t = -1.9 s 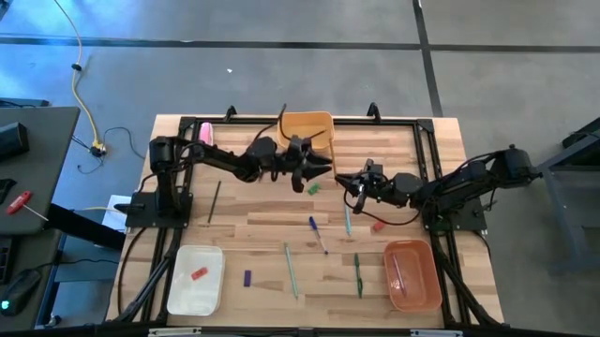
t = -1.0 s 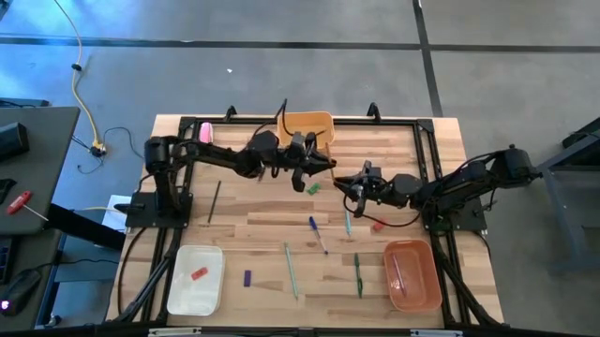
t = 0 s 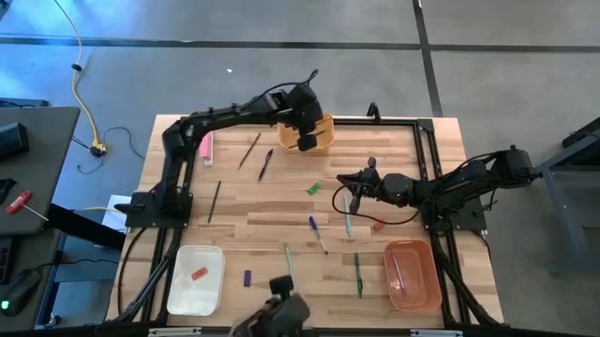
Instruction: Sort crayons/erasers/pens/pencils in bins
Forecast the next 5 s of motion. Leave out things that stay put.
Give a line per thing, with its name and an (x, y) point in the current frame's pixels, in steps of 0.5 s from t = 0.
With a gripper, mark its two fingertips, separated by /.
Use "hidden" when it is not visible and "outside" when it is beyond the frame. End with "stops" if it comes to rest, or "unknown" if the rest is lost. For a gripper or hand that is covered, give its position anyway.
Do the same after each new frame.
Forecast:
robot's left gripper: (315, 125)/(315, 126) (310, 128)/(310, 129) (309, 129)/(310, 131) (306, 125)/(306, 127) (301, 116)/(301, 116) (268, 142)/(268, 142) (261, 175)/(261, 175) (260, 172)/(263, 174) (256, 174)/(262, 179) (260, 176)/(264, 180) (259, 182)/(259, 183)

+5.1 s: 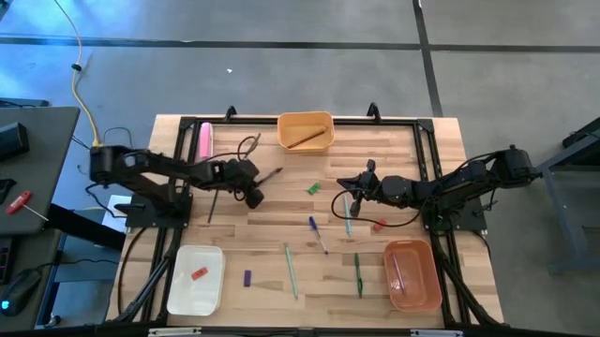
black pen: (266, 178) (270, 171) (274, 165) (280, 163) (286, 164) (292, 165) (332, 197) (372, 229) (393, 250) (409, 268) (413, 270)
robot's left gripper: (258, 184)/(258, 184) (263, 184)/(263, 185) (267, 179)/(267, 179) (273, 171)/(273, 171) (285, 173)/(285, 174) (289, 174)/(289, 175) (287, 168)/(288, 175) (285, 162)/(286, 167) stops
robot's right gripper: (337, 181)/(337, 181) (338, 184)/(338, 184) (327, 178)/(327, 178) (299, 167)/(302, 161) (290, 152)/(297, 144) (293, 147)/(295, 145) (306, 141)/(306, 141) (356, 201)/(356, 201) (396, 256)/(397, 256) (402, 257)/(402, 257) (403, 260)/(407, 258)

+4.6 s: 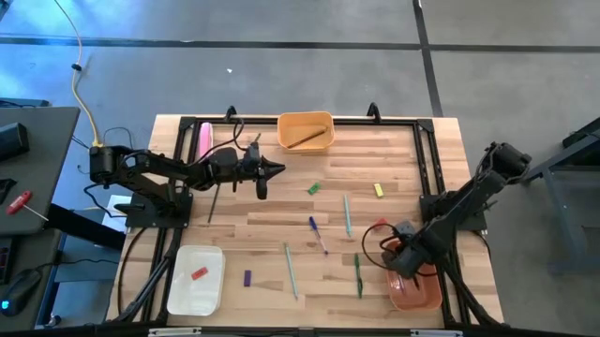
yellow eraser: (379, 190) (379, 190) (379, 190) (379, 190) hidden hidden hidden hidden hidden hidden (307, 203)
robot's left gripper: (285, 167)/(285, 168) (285, 167)/(285, 168) (285, 168)/(285, 168) (280, 171)/(280, 171) (280, 172)/(280, 172) (280, 172)/(280, 172) (280, 172)/(280, 172) (280, 173)/(280, 173) (280, 173)/(280, 173) (282, 180)/(282, 181) (298, 193)/(297, 200)
robot's right gripper: (402, 256)/(403, 256) (403, 260)/(408, 258) (401, 258)/(402, 258) (357, 223)/(357, 223) (350, 196)/(350, 196) (381, 196)/(386, 193) (378, 192)/(385, 190) (376, 195)/(383, 193) (377, 193)/(379, 192) (346, 195)/(346, 195) (316, 200)/(316, 200)

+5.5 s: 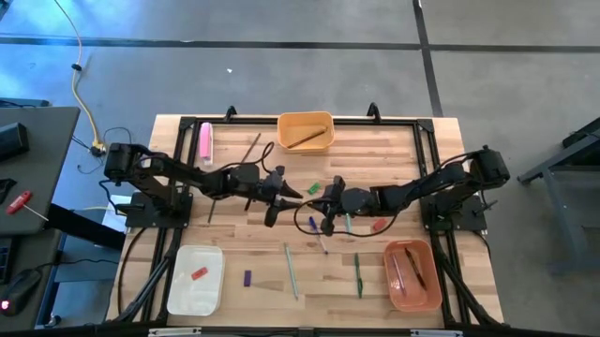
robot's left gripper: (303, 199)/(302, 206) (304, 201)/(304, 203) (295, 197)/(294, 197) (257, 220)/(257, 221) (207, 258)/(207, 258) (199, 277)/(199, 277) (197, 277)/(198, 278) (194, 276)/(197, 280) (190, 280)/(195, 286) (191, 279)/(193, 286) (247, 250)/(247, 250)
robot's right gripper: (308, 203)/(308, 203) (307, 203)/(307, 203) (325, 202)/(328, 193) (332, 188)/(332, 187) (335, 187)/(335, 187) (333, 180)/(333, 180) (334, 174)/(334, 174) stops

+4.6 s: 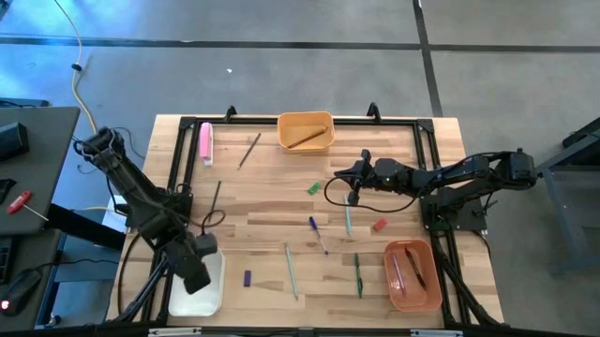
robot's left gripper: (201, 274)/(203, 279) (256, 241)/(256, 241) (275, 205)/(275, 205) (276, 191)/(276, 191) (264, 190)/(264, 190) (260, 185)/(260, 185) (257, 175)/(257, 175) (257, 170)/(257, 170) (256, 167)/(256, 167) (258, 170)/(258, 170) (258, 172)/(258, 172)
robot's right gripper: (334, 174)/(334, 174) (334, 175)/(334, 175) (333, 179)/(333, 179) (333, 180)/(333, 180) (332, 177)/(332, 177) (332, 174)/(332, 174) (329, 168)/(329, 168) (339, 181)/(339, 181) (348, 198)/(353, 196) (348, 210)/(355, 209) (344, 213)/(351, 212)

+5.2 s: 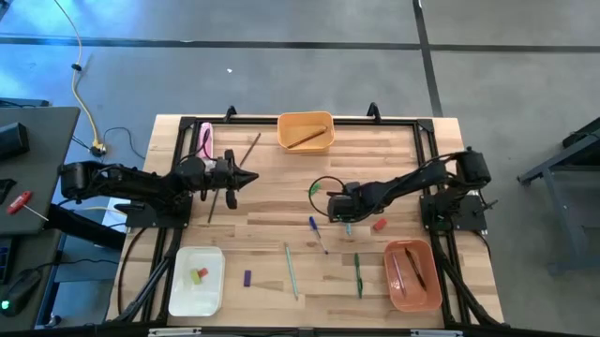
light blue pen: (347, 216) (350, 216) (355, 211) (370, 212) (391, 242) hidden hidden hidden hidden hidden hidden
robot's right gripper: (345, 214)/(351, 212) (350, 214)/(350, 214) (348, 209)/(350, 209) (368, 211)/(370, 211) (391, 239)/(393, 238) (408, 261)/(410, 260) (407, 272)/(408, 271) (403, 273)/(405, 272) (405, 275)/(409, 273) (402, 277)/(406, 274) (383, 246)/(383, 246)

